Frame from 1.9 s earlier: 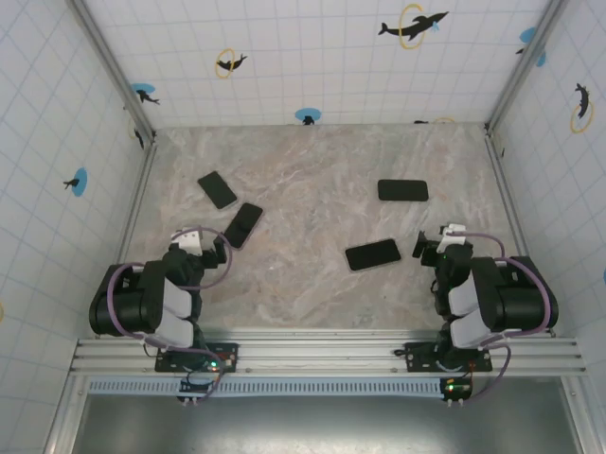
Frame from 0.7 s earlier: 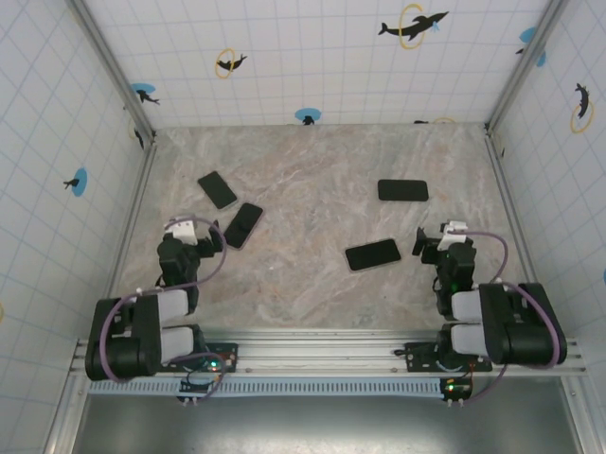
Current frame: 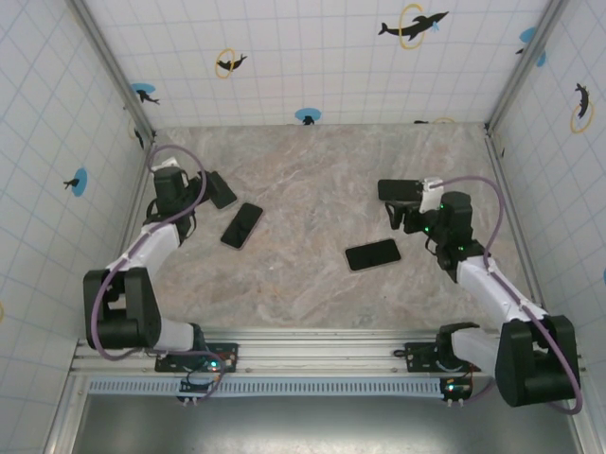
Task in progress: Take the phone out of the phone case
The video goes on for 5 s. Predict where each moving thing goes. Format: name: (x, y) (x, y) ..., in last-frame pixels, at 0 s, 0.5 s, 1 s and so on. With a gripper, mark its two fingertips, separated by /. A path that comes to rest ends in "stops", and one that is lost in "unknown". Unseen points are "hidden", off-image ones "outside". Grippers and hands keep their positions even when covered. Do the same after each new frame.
black smartphone: (217, 190) (217, 190) (217, 190) (217, 190) (217, 190) (217, 190) (230, 191) (243, 192) (264, 194) (276, 196) (280, 195)
clear phone case with white ring: (217, 190) (217, 190) (217, 190) (217, 190) (217, 190) (217, 190) (230, 191) (243, 192) (264, 194) (276, 196) (280, 195)
robot's left gripper: (182, 189)/(209, 175) (196, 188)/(222, 172) (198, 195)/(224, 180) (204, 191)/(229, 177) (204, 193)/(228, 181) (206, 193)/(226, 182) (209, 189)/(228, 176) (227, 190)/(244, 172) (253, 193)/(269, 173) (268, 198)/(284, 179) (270, 197)/(285, 177)
robot's right gripper: (386, 203)/(417, 197) (358, 213)/(385, 206) (353, 214)/(380, 208) (352, 219)/(378, 213) (350, 211)/(375, 207) (348, 210)/(371, 208) (340, 203)/(362, 205) (312, 202)/(334, 205) (284, 201)/(301, 203) (283, 198)/(291, 200) (286, 195)/(289, 196)

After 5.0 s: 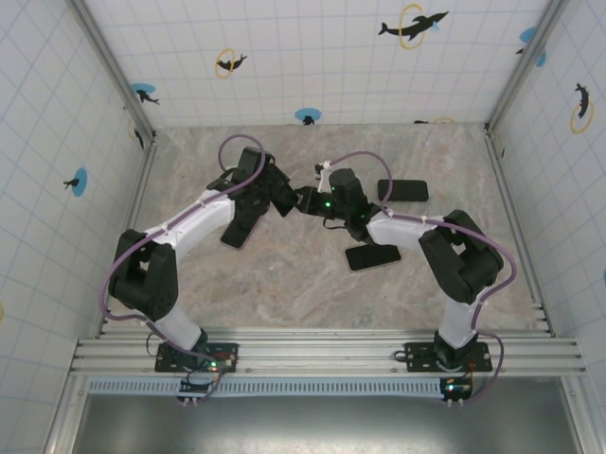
black smartphone: (280, 195) (285, 194) (303, 204) (318, 228) (317, 231) (316, 234) (315, 237) (313, 234) (319, 224) (326, 212) (330, 197)
clear phone case with white ring: (280, 195) (285, 194) (303, 204) (318, 228) (317, 231) (316, 234) (315, 237) (313, 234) (319, 224) (326, 212) (330, 197)
robot's left gripper: (270, 197)/(285, 177) (267, 193)/(287, 169) (263, 166)/(296, 166) (283, 185)/(298, 211) (304, 217)/(307, 242) (311, 224)/(312, 240) (313, 230)/(313, 234) (312, 229)/(312, 232) (315, 226)/(315, 228) (320, 208)/(320, 210) (326, 176)/(327, 177)
robot's right gripper: (286, 195)/(289, 196) (292, 193)/(294, 194) (313, 202)/(315, 201) (329, 230)/(330, 227) (328, 230)/(328, 227) (324, 234)/(324, 231) (323, 235)/(324, 232) (322, 234)/(323, 229) (322, 238)/(326, 219) (338, 227)/(351, 209) (347, 204)/(355, 196)

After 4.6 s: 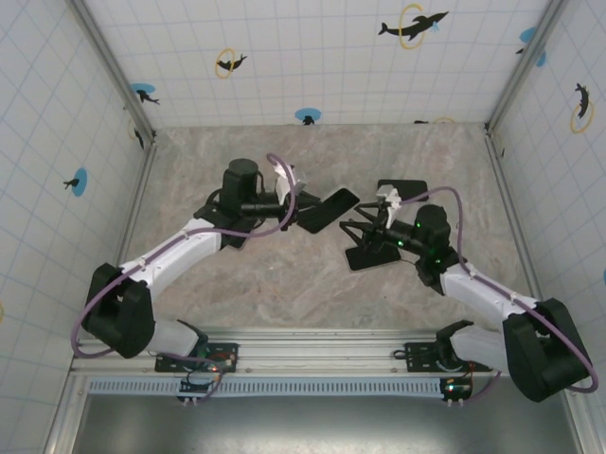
black smartphone: (328, 210) (331, 194) (334, 178) (337, 163) (335, 166) (332, 170) (331, 170) (330, 164) (329, 155) stops
clear phone case with white ring: (328, 210) (331, 194) (334, 178) (337, 163) (335, 166) (332, 170) (331, 170) (330, 164) (329, 155) stops
robot's left gripper: (322, 203)/(323, 205) (325, 171)/(326, 172) (324, 164)/(325, 164) (325, 161)/(326, 160) (324, 147)/(326, 145) (331, 156)/(333, 155) (329, 158)/(330, 157) (322, 151)/(322, 150) (321, 144)/(322, 142) (323, 147)/(323, 145) (324, 148)/(324, 147)
robot's right gripper: (340, 223)/(353, 207) (344, 204)/(350, 197) (338, 189)/(338, 189) (340, 183)/(339, 183) (340, 185)/(340, 186) (339, 188)/(338, 189) (338, 190)/(338, 190) (340, 193)/(340, 192) (334, 195)/(335, 193) (335, 192)/(336, 191) (334, 189)/(334, 189)

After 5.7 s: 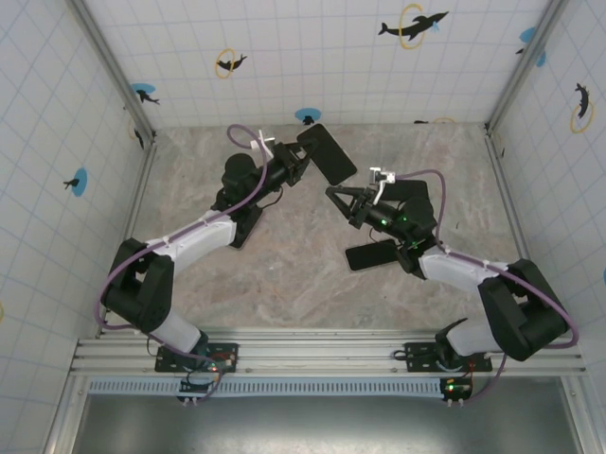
black smartphone: (327, 154) (324, 150) (327, 159) (329, 165) (329, 167) (329, 170) (329, 171) (329, 170) (329, 171) (329, 174) (329, 177)
clear phone case with white ring: (327, 154) (324, 150) (327, 159) (329, 165) (329, 167) (329, 170) (329, 171) (329, 170) (329, 171) (329, 174) (329, 177)
robot's left gripper: (318, 145)/(318, 143) (316, 141)/(316, 139) (319, 147)/(320, 145) (322, 153)/(323, 152) (323, 152)/(323, 152) (326, 156)/(326, 155) (327, 157)/(327, 157) (326, 155)/(326, 154) (326, 157)/(326, 157) stops
robot's right gripper: (328, 189)/(329, 188) (326, 186)/(327, 185) (339, 191)/(344, 186) (347, 191)/(351, 186) (347, 192)/(348, 189) (347, 195)/(347, 192) (345, 200)/(345, 197) (344, 205)/(344, 202) (341, 209)/(341, 205) stops

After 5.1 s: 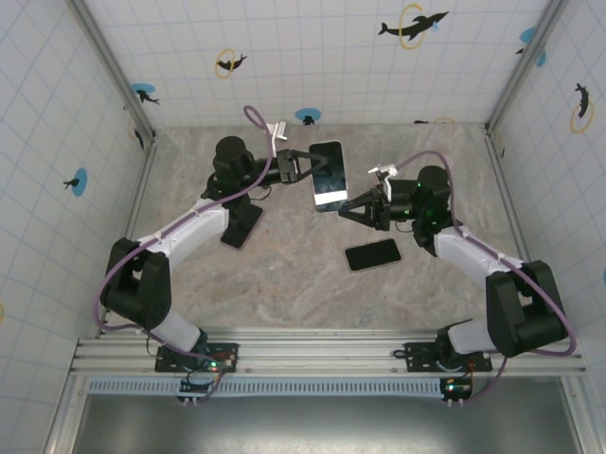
black smartphone: (329, 177) (328, 176) (326, 172) (327, 165) (335, 166) (335, 163) (337, 169) (331, 169) (326, 172) (328, 168) (334, 162)
clear phone case with white ring: (329, 177) (328, 176) (326, 172) (327, 165) (335, 166) (335, 163) (337, 169) (331, 170) (326, 173) (329, 170) (334, 163)
robot's left gripper: (327, 162)/(327, 161) (327, 162)/(327, 161) (326, 158)/(326, 158) (327, 148)/(327, 147) (337, 152)/(337, 151) (336, 148)/(336, 148) (339, 159)/(339, 159) (326, 153)/(326, 151) (319, 159)/(319, 155) (316, 167)/(318, 154) (303, 186)/(306, 169)
robot's right gripper: (339, 211)/(338, 209) (338, 214)/(337, 211) (336, 211)/(336, 209) (335, 202)/(336, 199) (336, 195)/(337, 193) (338, 199)/(340, 192) (340, 188)/(341, 181) (340, 181)/(341, 183) (342, 180)/(341, 181) (341, 180)/(341, 181) (348, 172)/(348, 173)

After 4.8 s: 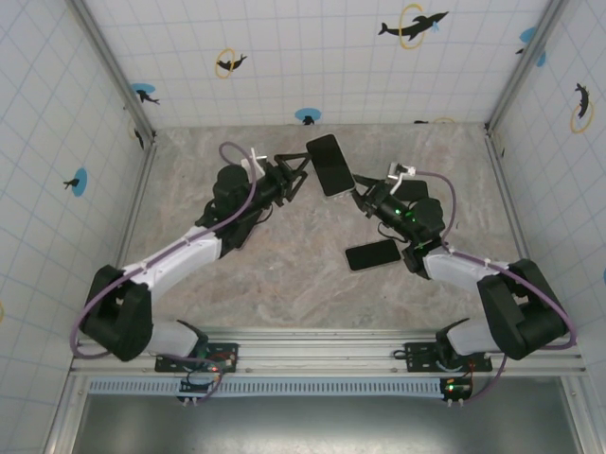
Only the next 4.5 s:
black smartphone: (330, 165) (337, 159) (332, 163) (329, 165) (329, 168) (329, 168) (331, 166) (314, 171) (282, 182) (250, 194)
clear phone case with white ring: (331, 166) (337, 161) (332, 166) (329, 168) (329, 170) (329, 171) (331, 169) (329, 170) (324, 176) (319, 182)
robot's left gripper: (307, 173)/(310, 157) (311, 202)/(313, 185) (327, 198)/(327, 182) (330, 196)/(329, 180) (329, 195)/(328, 181) (328, 191)/(328, 181) (332, 178)/(331, 176) (334, 179)/(334, 177) (299, 180)/(300, 178) (244, 208)/(244, 206)
robot's right gripper: (345, 175)/(345, 176) (349, 170)/(350, 171) (343, 175)/(344, 177) (340, 178)/(341, 179) (338, 179)/(339, 180) (339, 184)/(339, 185) (340, 183)/(340, 185) (347, 181)/(348, 183) (346, 185)/(347, 186) (331, 192)/(332, 193)

